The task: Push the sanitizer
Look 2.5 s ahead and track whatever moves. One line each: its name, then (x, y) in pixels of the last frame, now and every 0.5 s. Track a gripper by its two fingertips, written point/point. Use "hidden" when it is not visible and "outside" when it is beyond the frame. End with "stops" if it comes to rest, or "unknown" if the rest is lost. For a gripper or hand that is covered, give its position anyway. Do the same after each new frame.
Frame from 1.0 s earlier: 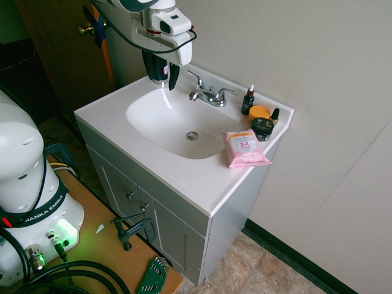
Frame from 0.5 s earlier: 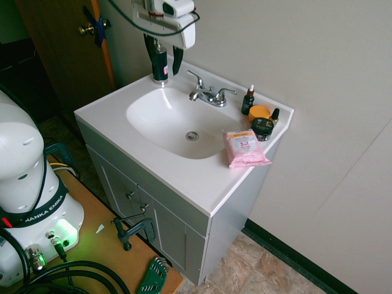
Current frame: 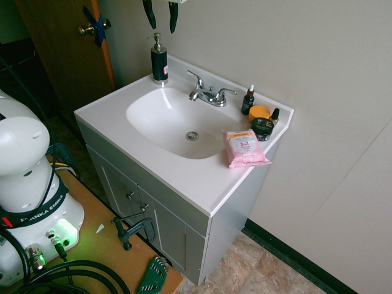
gripper: (176, 32)/(156, 27) (165, 24)/(153, 22) (161, 26)/(156, 25) (158, 31)/(158, 31) (156, 33)/(156, 33) (165, 28)/(164, 28)

